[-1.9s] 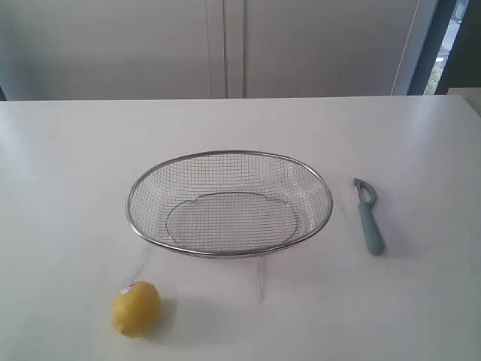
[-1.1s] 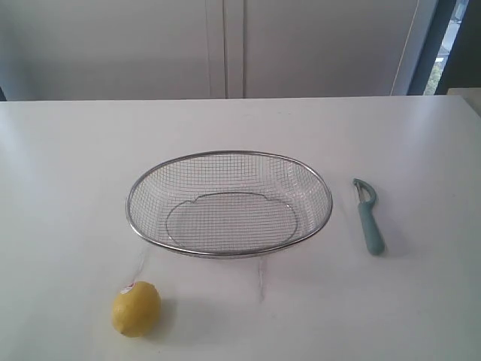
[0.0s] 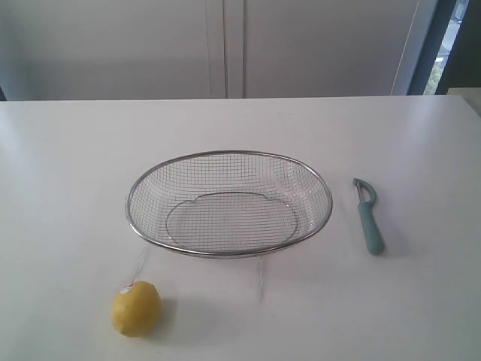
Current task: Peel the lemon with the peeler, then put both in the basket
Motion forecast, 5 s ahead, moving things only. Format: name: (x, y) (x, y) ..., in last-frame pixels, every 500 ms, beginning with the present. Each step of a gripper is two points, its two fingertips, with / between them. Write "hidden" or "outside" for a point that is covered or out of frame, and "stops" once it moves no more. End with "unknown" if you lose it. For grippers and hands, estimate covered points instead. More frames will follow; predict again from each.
robot's right gripper: outside outside outside outside outside (479, 129)/(479, 129) (414, 141)/(414, 141) (375, 165)/(375, 165) (370, 194)/(370, 193) (366, 199)/(366, 199) (368, 209)/(368, 209)

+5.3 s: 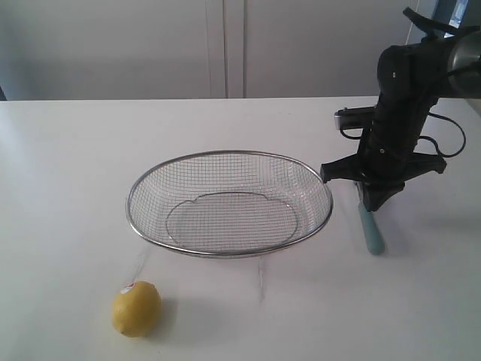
teal peeler: (369, 217) (369, 217) (369, 217) (369, 217) (369, 217) (369, 217) (369, 217) (369, 211) (382, 176) (391, 132) (389, 132)
robot's right gripper: (369, 208)/(370, 208) (354, 220)/(385, 218) (352, 220)/(383, 219) (352, 232)/(383, 231) (352, 234)/(379, 234) (352, 234)/(379, 234) (354, 233)/(381, 234) (360, 237)/(378, 237) (373, 199)/(392, 199) (398, 155)/(420, 153) (386, 161)/(408, 157)

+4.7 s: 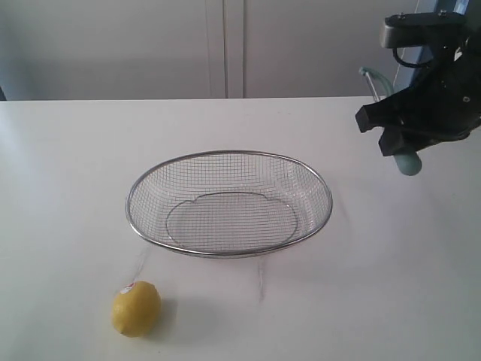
teal peeler: (390, 121) (389, 139) (394, 157) (372, 149) (371, 146) (371, 146) (371, 146) (371, 146) (371, 144) (371, 141) (376, 132)
robot's right gripper: (383, 150)/(404, 148) (382, 171)/(403, 167) (390, 191)/(411, 185) (370, 191)/(388, 181) (370, 189)/(387, 178) (370, 189)/(387, 178) (370, 189)/(387, 178) (370, 189)/(387, 178) (370, 188)/(387, 177) (369, 186)/(387, 175) (371, 172)/(391, 163)

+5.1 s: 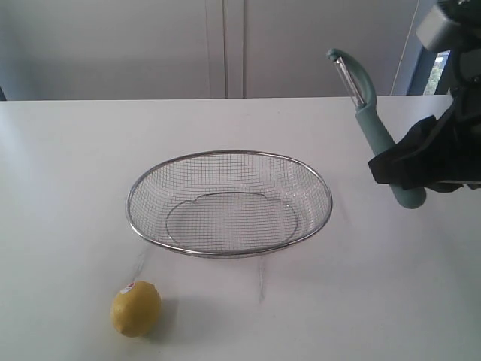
teal peeler: (377, 129) (384, 127) (385, 126) (384, 113) stops
robot's left gripper: outside outside (76, 191)/(78, 194) (101, 247)/(103, 250) (122, 275)/(124, 277) (115, 277)/(135, 292) (99, 275)/(160, 293) (108, 295)/(169, 305) (107, 307)/(167, 318) (113, 305)/(169, 315) (110, 308)/(167, 318)
robot's right gripper: (372, 172)/(392, 164) (379, 171)/(399, 162) (380, 168)/(400, 159) (377, 155)/(397, 147) (372, 153)/(393, 146) stops

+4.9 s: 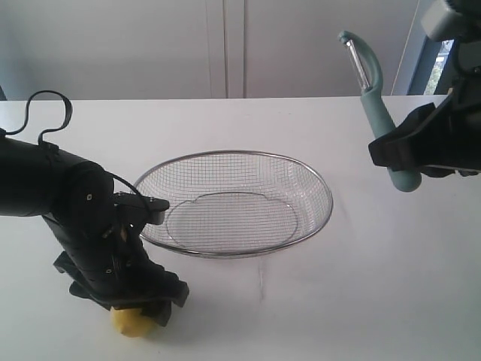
teal peeler: (380, 112) (380, 112) (380, 112) (380, 112) (379, 110) (378, 107) (377, 105) (336, 127) (300, 147) (274, 152) (260, 154)
yellow lemon: (136, 309) (135, 309) (131, 305) (124, 297) (144, 269) (170, 237) (197, 204) (204, 140) (206, 112) (205, 109) (209, 116)
robot's left gripper: (112, 306)/(168, 316) (110, 311)/(166, 321) (114, 313)/(161, 322) (115, 303)/(159, 318) (113, 194)/(149, 227) (130, 116)/(163, 158) (205, 191)/(221, 237) (227, 108)/(238, 155) (229, 104)/(238, 154) (215, 96)/(235, 131) (221, 119)/(242, 149)
robot's right gripper: (372, 153)/(393, 147) (372, 153)/(393, 147) (372, 153)/(393, 147) (372, 153)/(393, 147) (372, 153)/(393, 146) (373, 137)/(395, 131) (369, 144)/(389, 138) (351, 161)/(370, 156) (291, 186)/(308, 181) (268, 183)/(286, 178) (251, 195)/(269, 189)

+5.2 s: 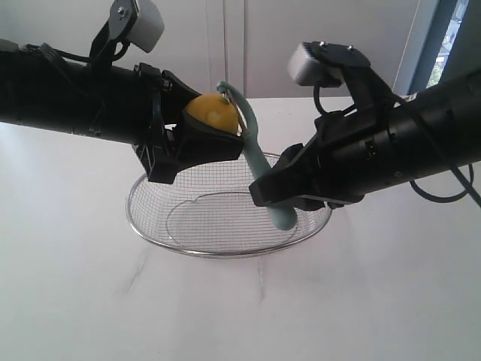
teal peeler: (258, 156) (267, 127) (282, 98) (287, 97) (273, 119) (264, 136) (263, 144) (267, 123) (278, 91) (296, 57) (309, 34)
yellow lemon: (210, 120) (210, 122) (210, 123) (210, 123) (210, 123) (209, 118) (208, 107) stops
robot's left gripper: (222, 119)/(242, 149) (221, 120)/(241, 150) (221, 121)/(241, 152) (221, 121)/(241, 152) (221, 121)/(241, 152) (221, 121)/(241, 152) (219, 104)/(241, 134) stops
robot's right gripper: (251, 194)/(268, 188) (258, 174)/(276, 167) (279, 143)/(298, 132) (299, 113)/(318, 100) (271, 160)/(289, 148) (266, 180)/(283, 169) (265, 187)/(282, 176) (263, 182)/(280, 171) (287, 115)/(308, 102) (306, 101)/(328, 86) (299, 114)/(319, 100)

